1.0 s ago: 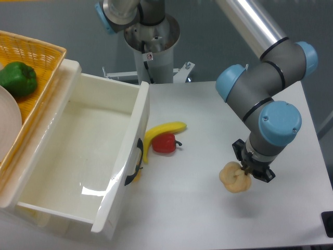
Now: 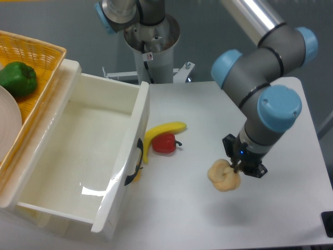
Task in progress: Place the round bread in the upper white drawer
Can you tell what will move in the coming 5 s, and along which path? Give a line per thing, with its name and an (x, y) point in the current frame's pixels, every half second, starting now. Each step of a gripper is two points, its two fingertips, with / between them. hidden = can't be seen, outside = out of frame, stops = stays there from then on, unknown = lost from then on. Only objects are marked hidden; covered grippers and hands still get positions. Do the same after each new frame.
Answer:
round bread: (224, 176) (200, 169) (172, 165) (141, 155) (113, 143) (103, 138) (97, 139) (105, 141) (117, 146) stops
gripper: (234, 169)/(234, 169) (214, 157)/(214, 157) (184, 155)/(184, 155) (153, 148)/(153, 148) (124, 133)/(124, 133) (116, 131)/(116, 131) (113, 136)/(104, 128) (118, 142)/(94, 118) (117, 146)/(92, 122) (139, 153)/(111, 131) (161, 167)/(136, 146)

